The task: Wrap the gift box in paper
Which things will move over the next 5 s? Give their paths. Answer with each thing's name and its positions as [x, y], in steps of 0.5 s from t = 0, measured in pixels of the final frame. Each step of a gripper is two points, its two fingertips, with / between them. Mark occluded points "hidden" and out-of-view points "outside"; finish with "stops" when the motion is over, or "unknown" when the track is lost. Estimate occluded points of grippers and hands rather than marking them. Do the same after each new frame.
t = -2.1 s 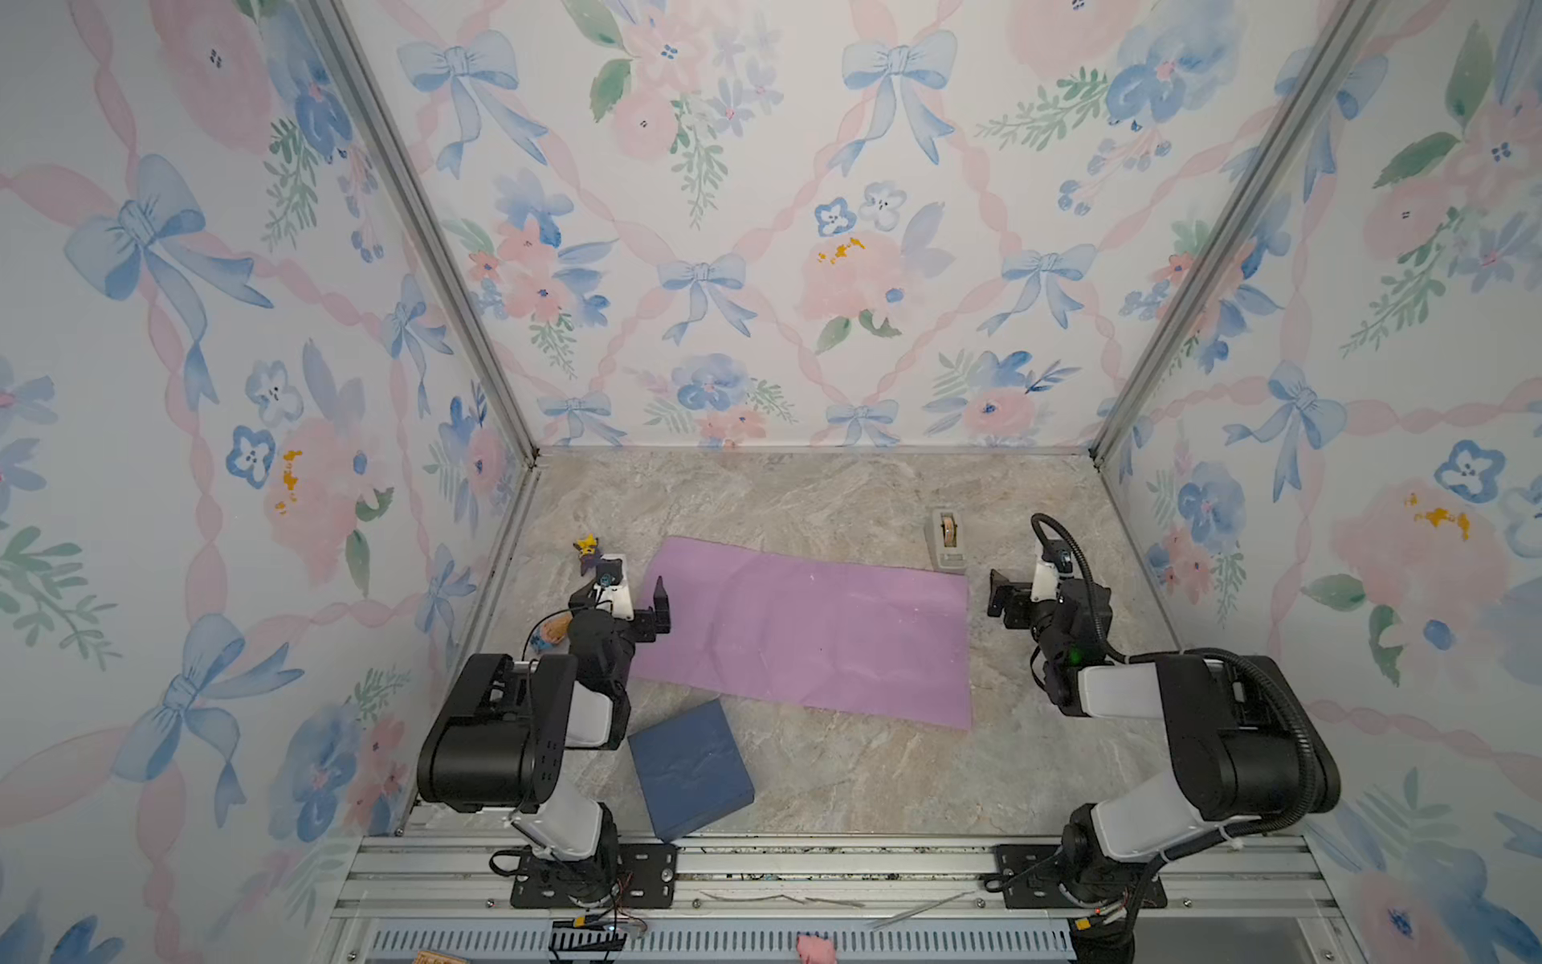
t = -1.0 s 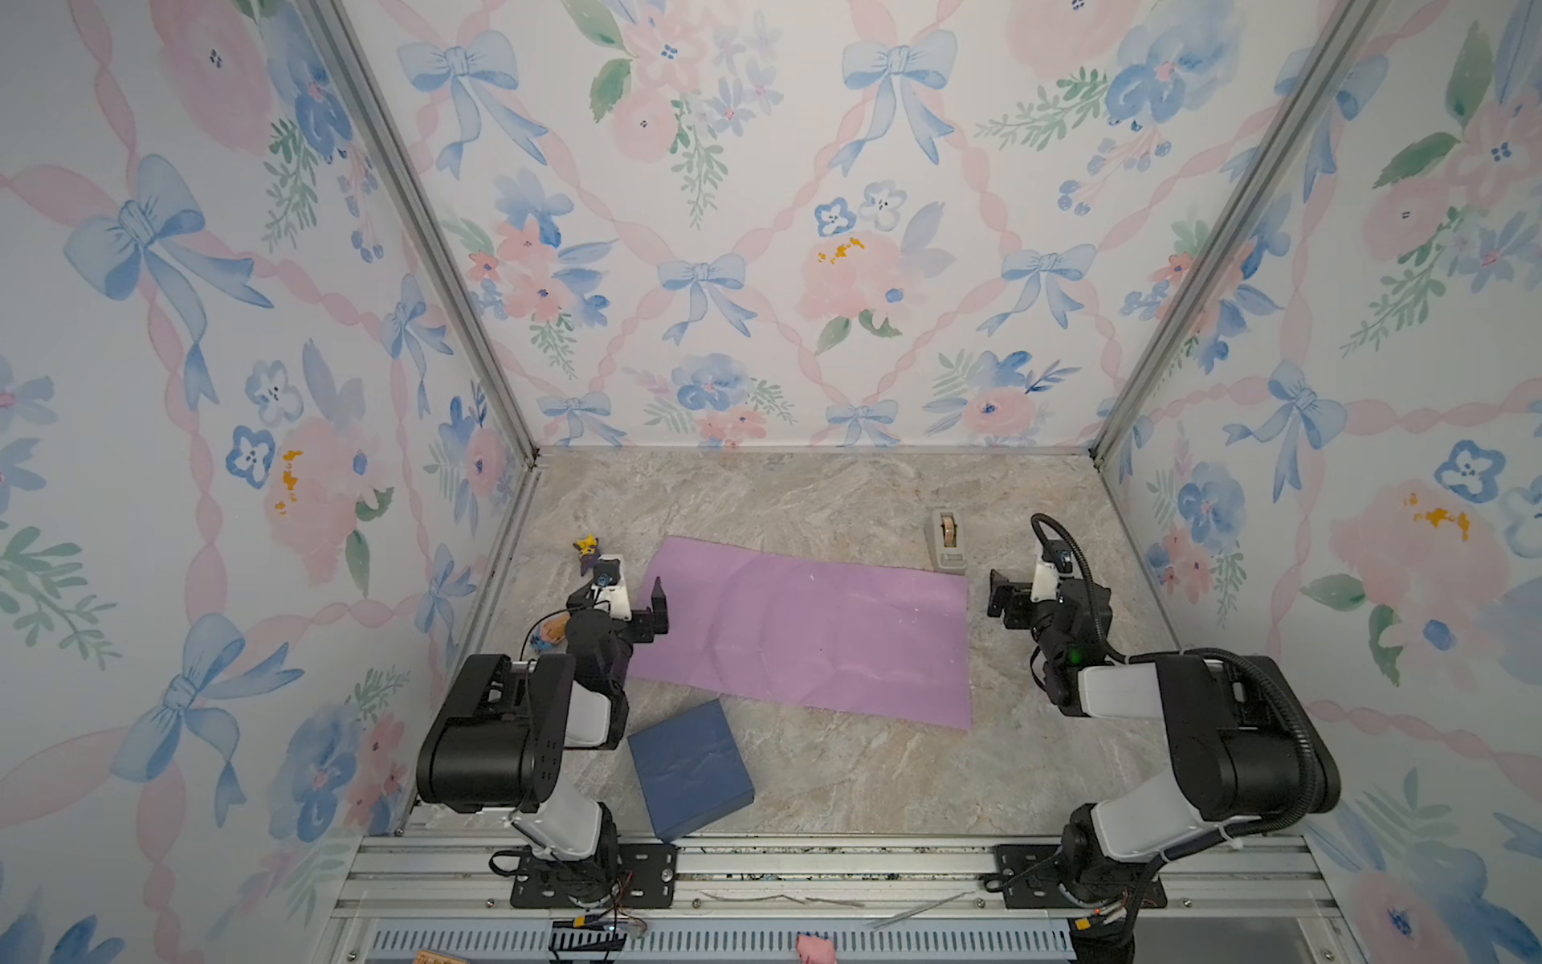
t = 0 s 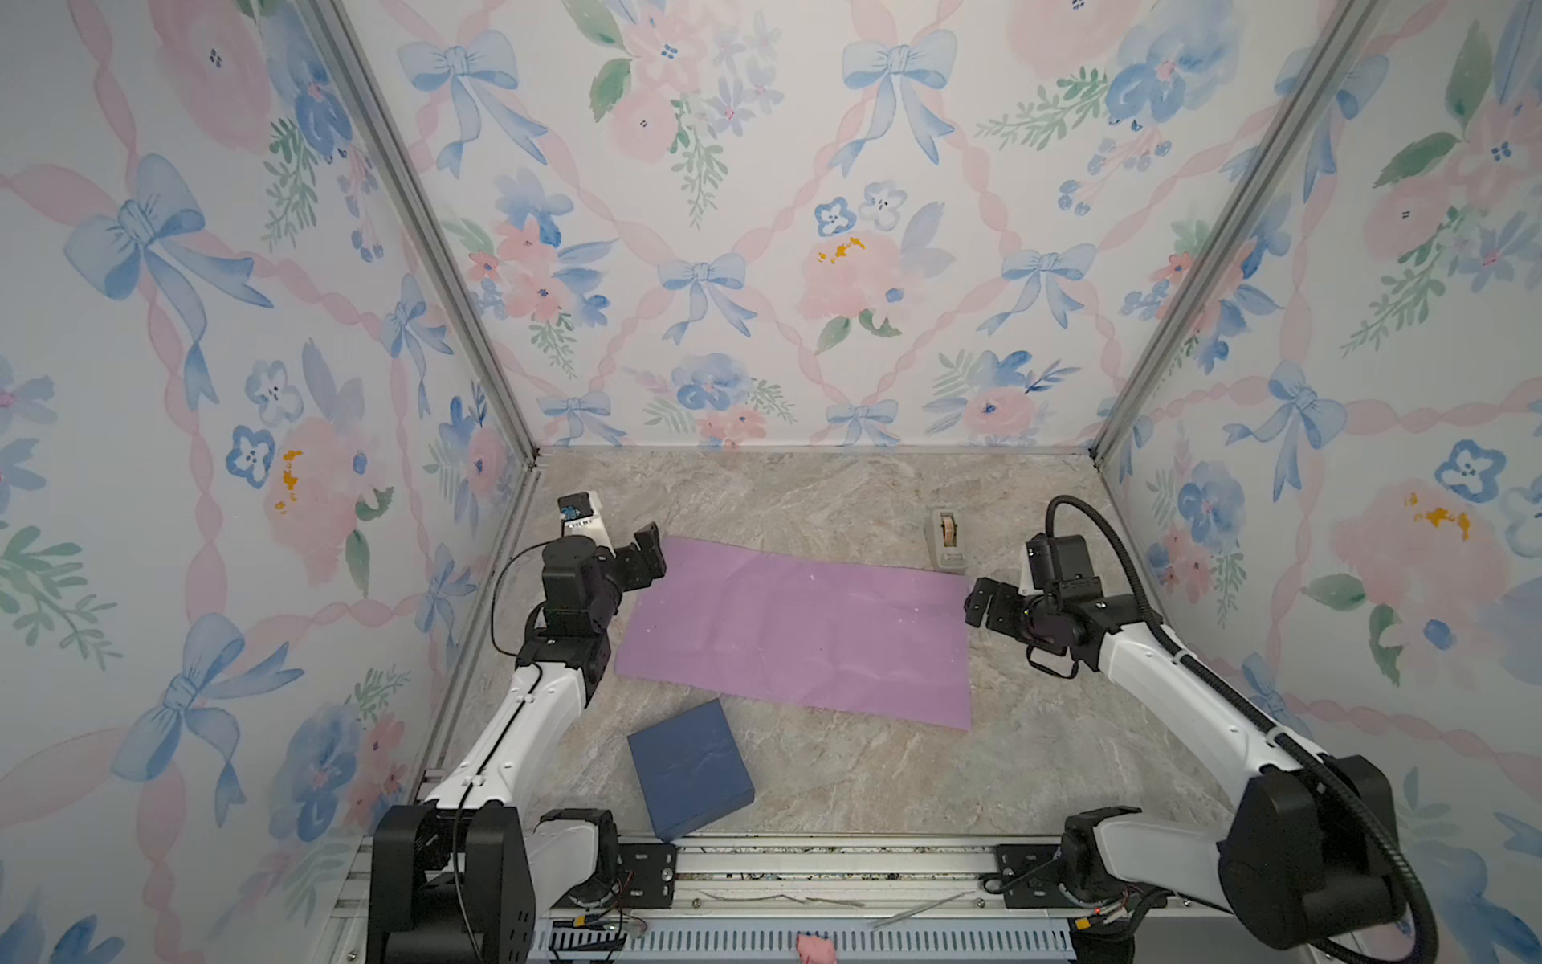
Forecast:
dark blue gift box: [691, 766] [691, 766] [691, 766] [691, 766] [691, 766] [691, 766] [695, 766] [716, 765] [736, 764] [747, 764] [748, 763]
robot's left gripper: [601, 538]/[654, 526] [623, 576]/[672, 562] [623, 587]/[670, 571] [618, 591]/[662, 569] [620, 662]/[663, 635] [624, 726]/[666, 693] [634, 758]/[675, 723] [665, 757]/[705, 732] [692, 748]/[735, 728] [701, 760]/[732, 744] [703, 760]/[730, 746]
robot's right gripper: [968, 604]/[1024, 623] [934, 615]/[983, 638] [912, 587]/[956, 607] [900, 563]/[946, 580] [849, 571]/[901, 574] [759, 687]/[805, 680] [739, 732]/[784, 721] [752, 749]/[797, 741] [761, 756]/[806, 753] [761, 761]/[791, 760] [766, 762]/[791, 759]

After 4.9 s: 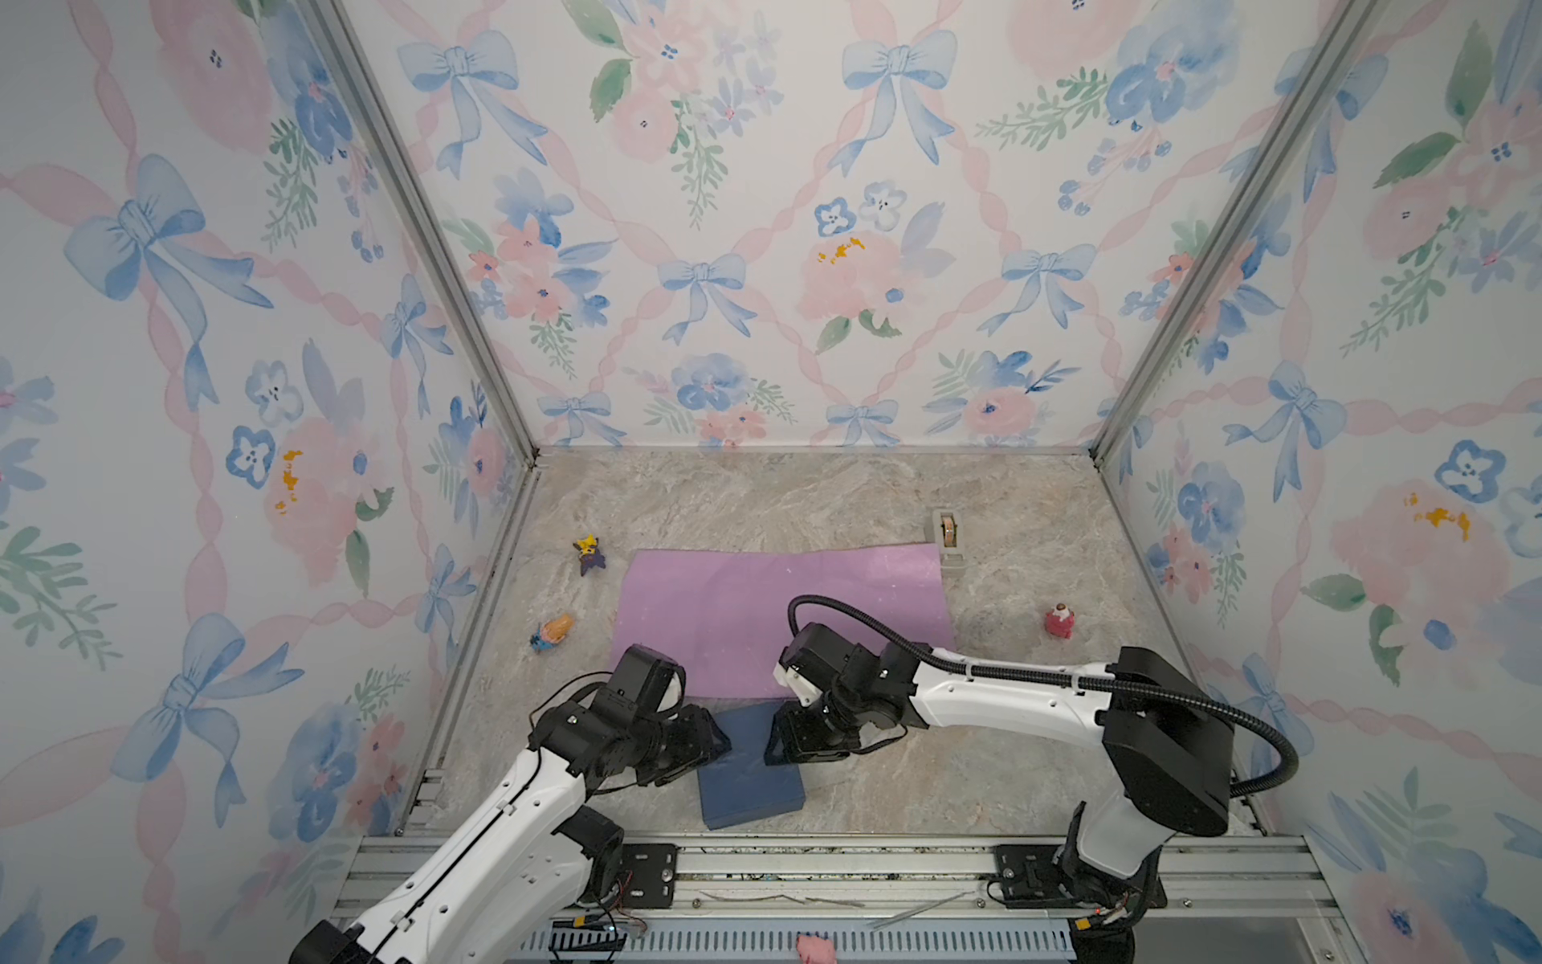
dark blue gift box: [747, 764] [752, 757] [764, 723] [775, 664] [781, 612] stops
robot's left gripper: [702, 760]/[730, 745] [706, 750]/[733, 737] [719, 708]/[747, 698] [745, 639]/[772, 629] [746, 594]/[770, 584] [749, 592]/[773, 581] [749, 594]/[772, 583] [747, 593]/[770, 582] [746, 595]/[769, 584] [736, 597]/[770, 583] [782, 564]/[814, 561]
robot's right gripper: [766, 761]/[791, 759] [770, 754]/[795, 752] [782, 734]/[807, 733] [804, 661]/[828, 664] [800, 609]/[822, 614] [804, 598]/[826, 603] [803, 595]/[825, 600] [802, 593]/[823, 599] [803, 600]/[824, 606] [802, 600]/[836, 609] [896, 575]/[931, 591]

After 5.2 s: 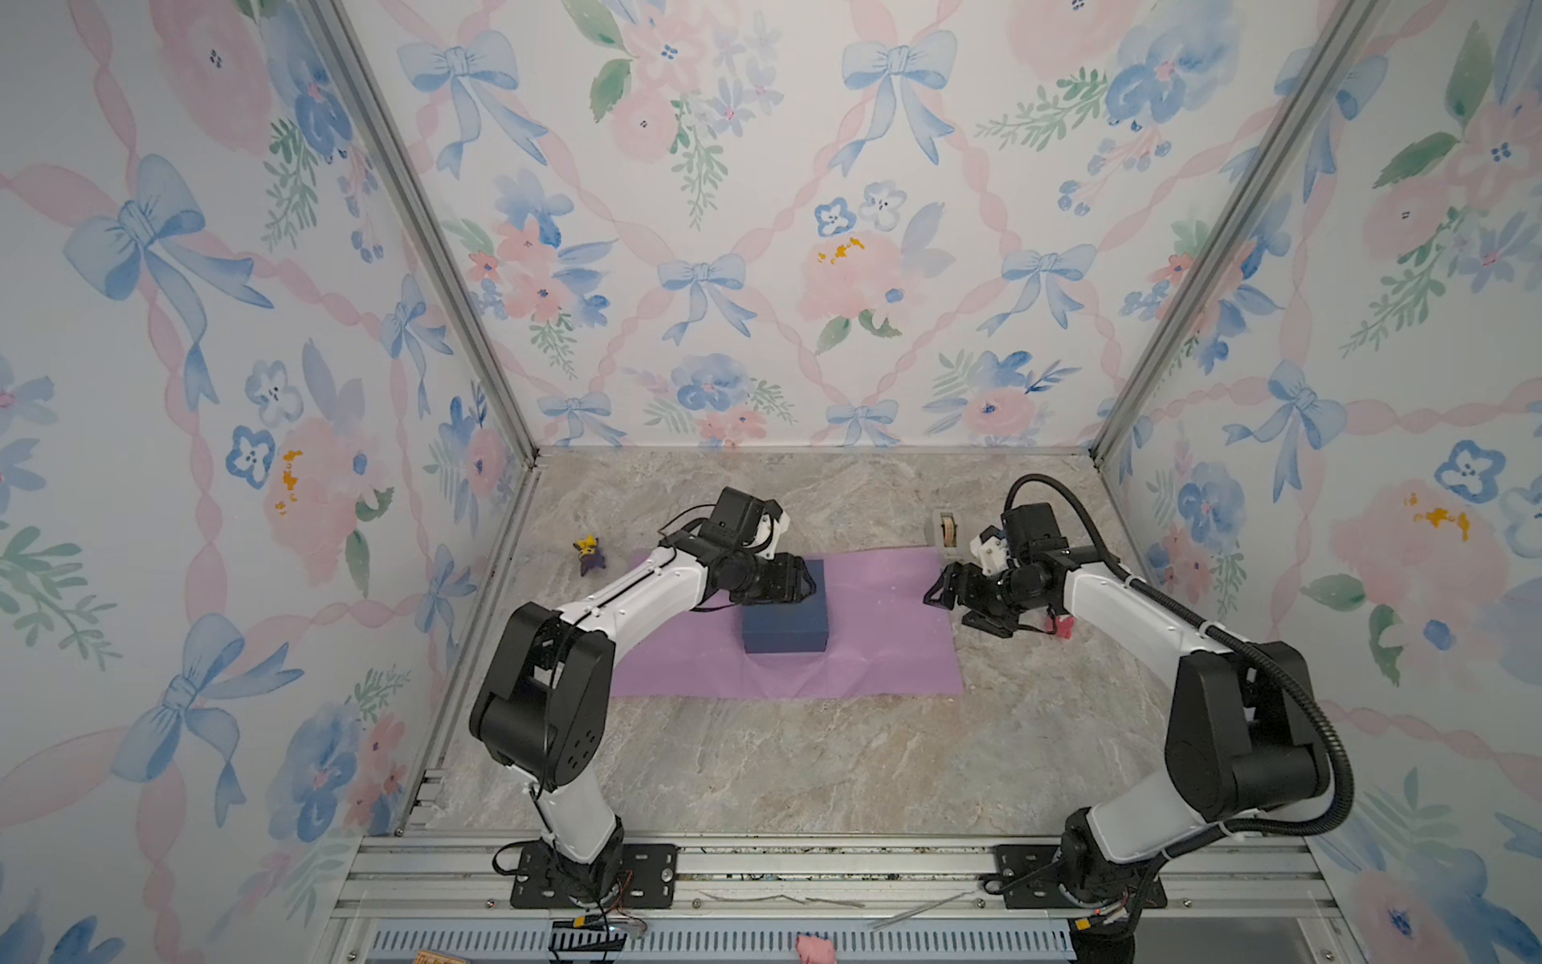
robot's left gripper: [784, 590]/[815, 588] [784, 595]/[813, 594] [783, 595]/[811, 593] [782, 593]/[810, 592] [781, 593]/[808, 592] [790, 586]/[815, 589] [849, 607]/[870, 638] [866, 643]/[882, 683] [873, 655]/[888, 695] [882, 683]/[892, 723] [884, 682]/[894, 722]
robot's right gripper: [925, 600]/[961, 619] [923, 633]/[959, 654] [904, 600]/[927, 617] [924, 603]/[929, 606] [895, 573]/[896, 574] [900, 582]/[914, 588] [920, 593]/[927, 596] [921, 598]/[921, 598] [925, 600]/[925, 600] [920, 598]/[921, 599] [909, 604]/[910, 604]

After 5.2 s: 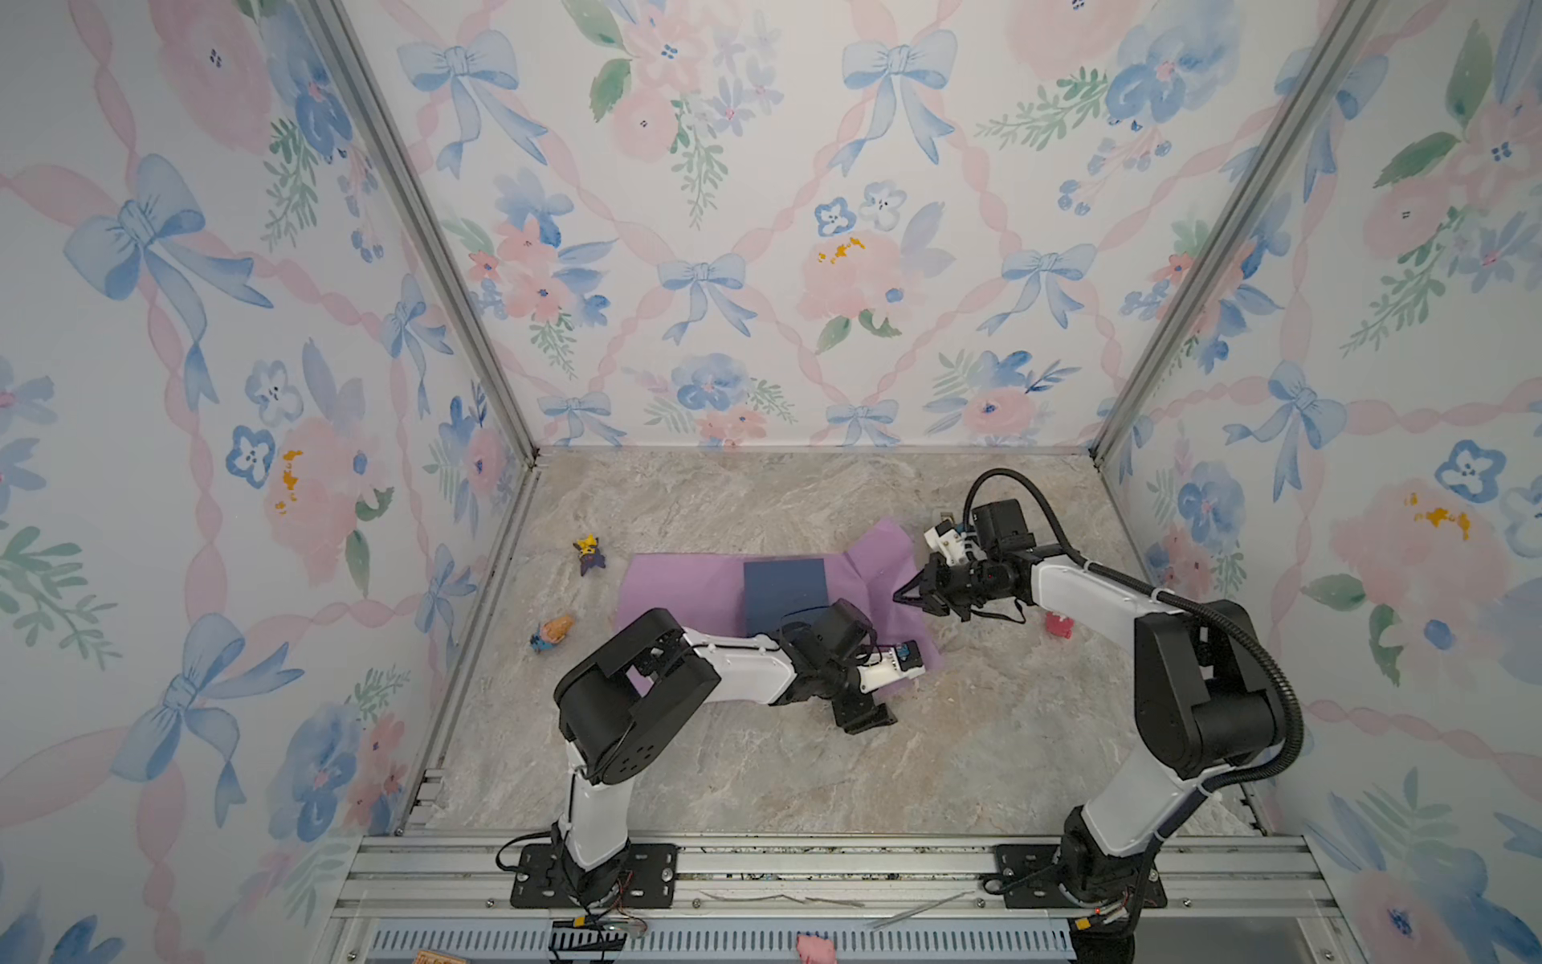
purple and pink wrapping paper: [773, 619] [762, 621] [749, 622] [732, 622] [728, 624] [728, 624] [728, 627] [730, 627] [732, 627] [734, 629] [761, 634]
robot's left gripper: [883, 683]/[894, 722] [865, 661]/[882, 702] [755, 592]/[792, 603] [740, 611]/[766, 610] [736, 612]/[762, 610] [705, 587]/[735, 579] [724, 582]/[750, 573] [742, 600]/[758, 595] [743, 602]/[760, 596] [752, 606]/[766, 601] [783, 614]/[797, 609]
robot's right gripper: [895, 598]/[895, 598] [876, 595]/[876, 595] [857, 581]/[857, 581] [817, 572]/[817, 572] [781, 590]/[781, 591] [760, 589]/[777, 597] [761, 598]/[773, 604] [776, 586]/[796, 594] [811, 598]/[837, 603] [804, 603]/[833, 604] [835, 603]/[865, 610]

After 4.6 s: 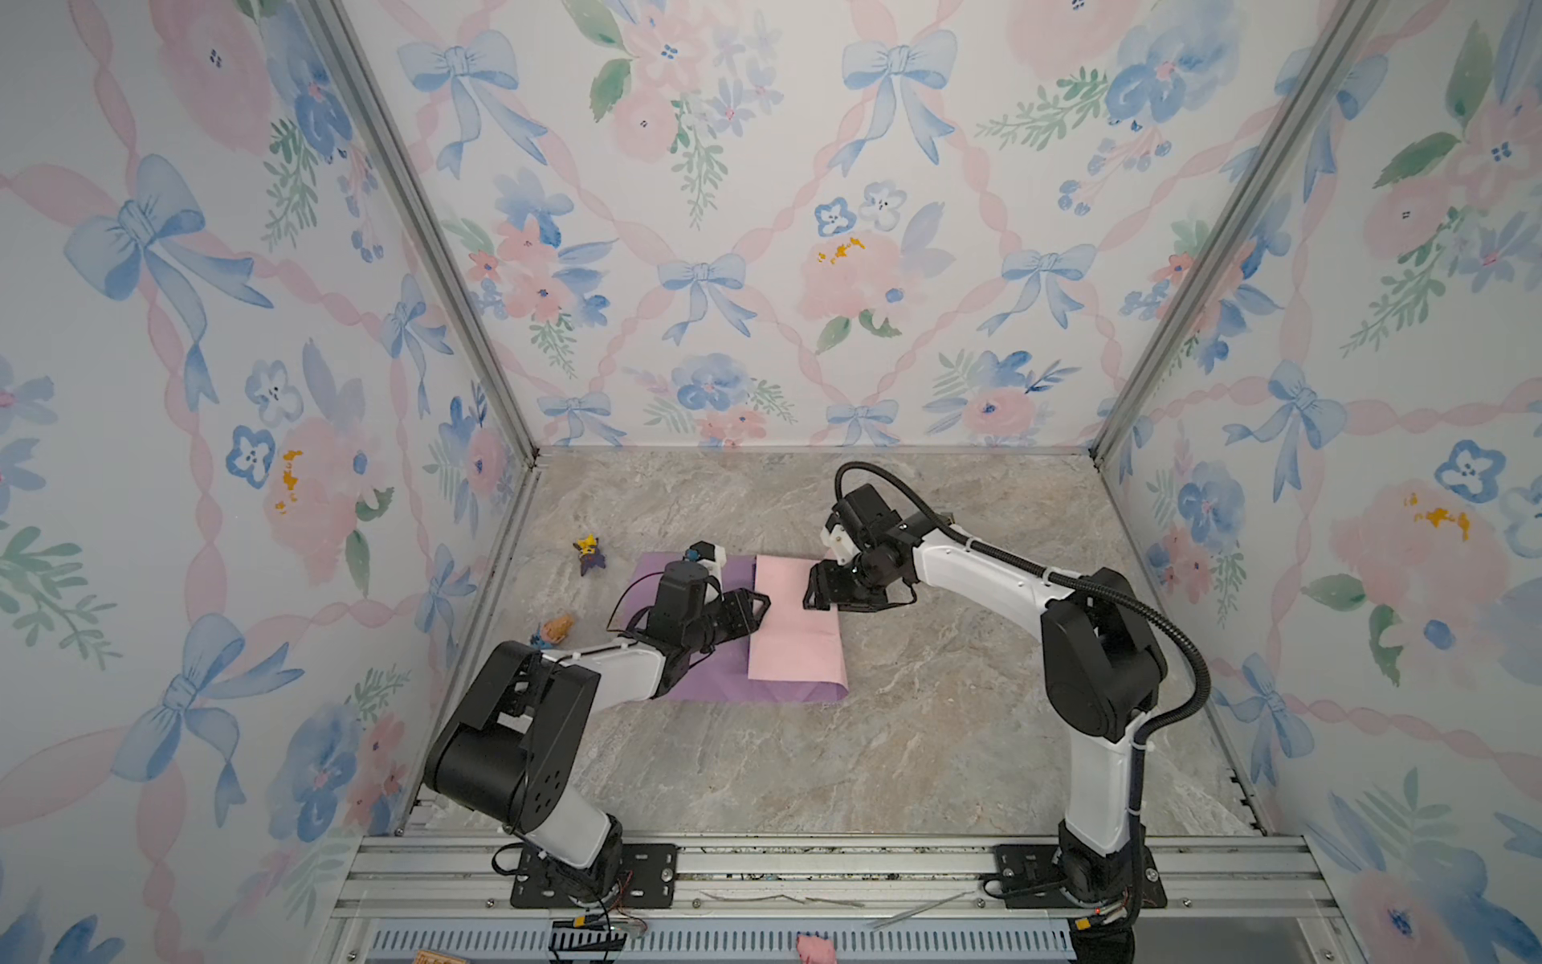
purple and pink wrapping paper: [735, 629] [761, 634] [761, 634] [761, 634] [764, 629] [762, 629] [759, 633] [761, 632] [764, 627] [773, 627] [803, 620]
robot's left gripper: [755, 607]/[769, 602] [782, 614]/[797, 610] [665, 623]/[696, 601] [636, 671]/[665, 640] [680, 648]/[702, 622] [659, 617]/[687, 595] [634, 690]/[662, 658] [659, 676]/[679, 646] [668, 637]/[680, 620] [684, 631]/[686, 630] [780, 617]/[781, 618]

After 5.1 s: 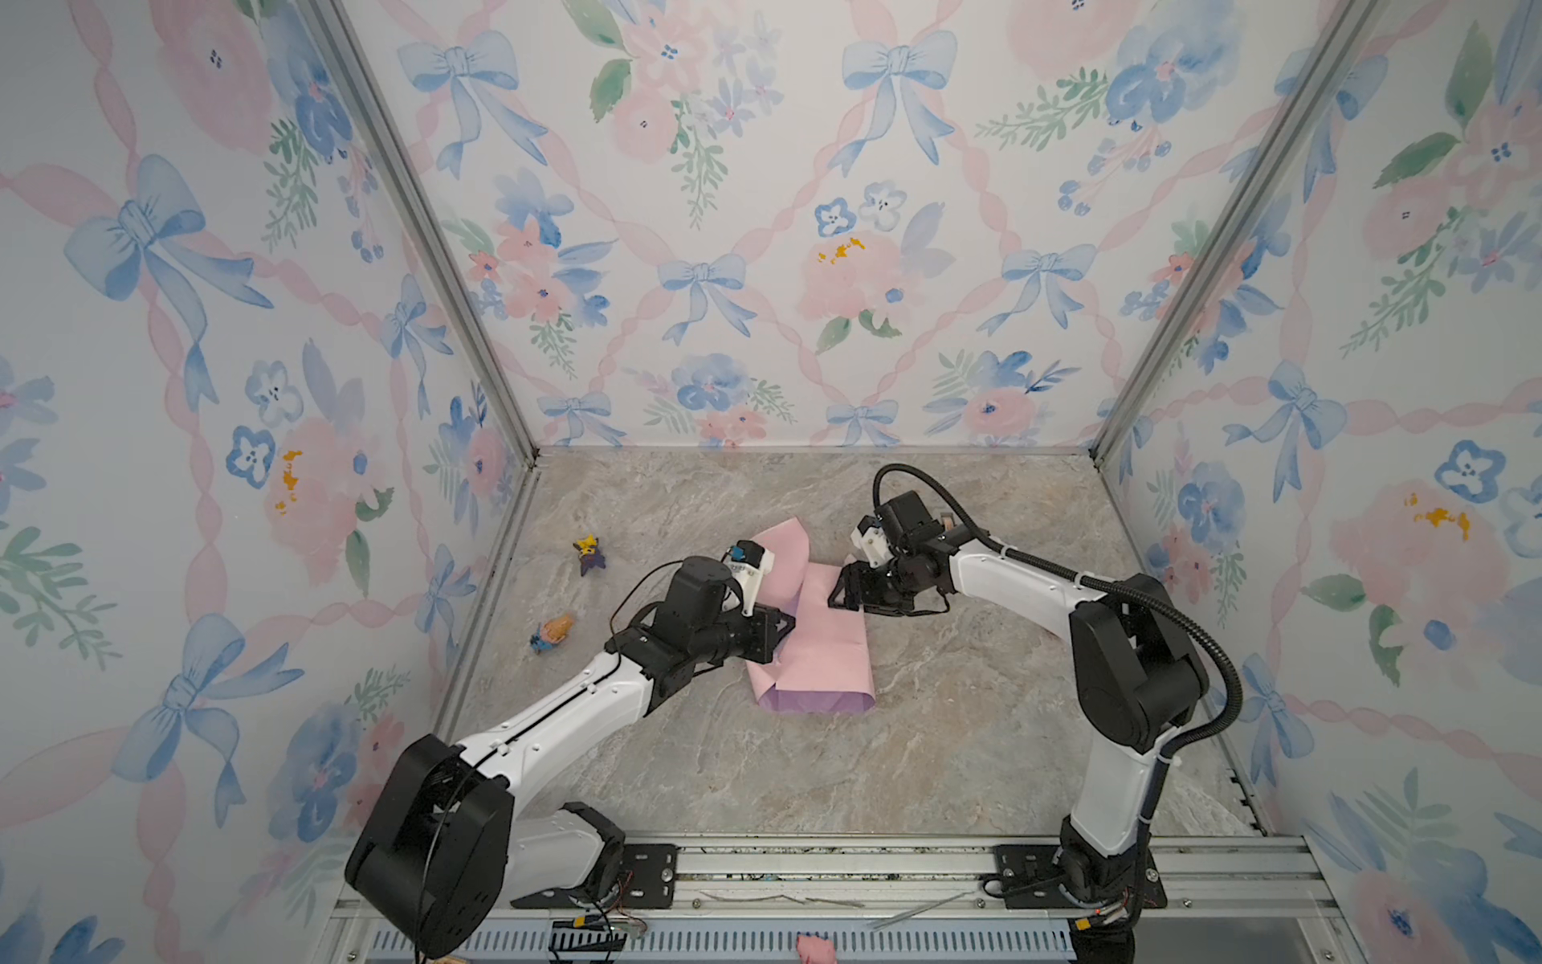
robot's left gripper: [793, 622]/[794, 622] [819, 640]/[820, 640] [824, 645]/[826, 645] [826, 640]/[850, 653] [748, 597]/[779, 594] [770, 611]/[798, 606] [780, 613]/[806, 608] [777, 613]/[806, 608] [774, 605]/[796, 599] stops

